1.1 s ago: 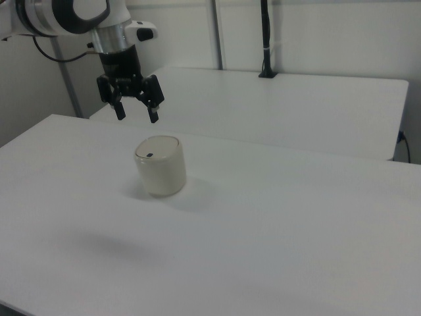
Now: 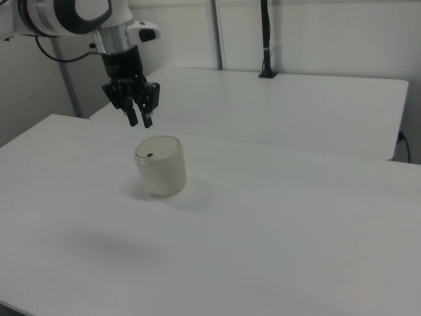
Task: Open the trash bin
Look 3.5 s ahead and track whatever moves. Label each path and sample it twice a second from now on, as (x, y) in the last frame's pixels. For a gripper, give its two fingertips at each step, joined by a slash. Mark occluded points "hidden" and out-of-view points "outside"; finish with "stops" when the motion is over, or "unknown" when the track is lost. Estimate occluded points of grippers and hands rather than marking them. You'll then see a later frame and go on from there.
cream trash bin lid: (157, 147) (157, 147) (157, 147) (157, 146) (158, 145) (160, 137) (163, 129) (164, 124)
gripper: (150, 126)/(136, 124) (146, 128)/(143, 128) (150, 137)/(146, 137) (152, 152)/(149, 152) (153, 150)/(150, 150) (146, 139)/(142, 138) (144, 128)/(137, 128) (151, 128)/(127, 126)

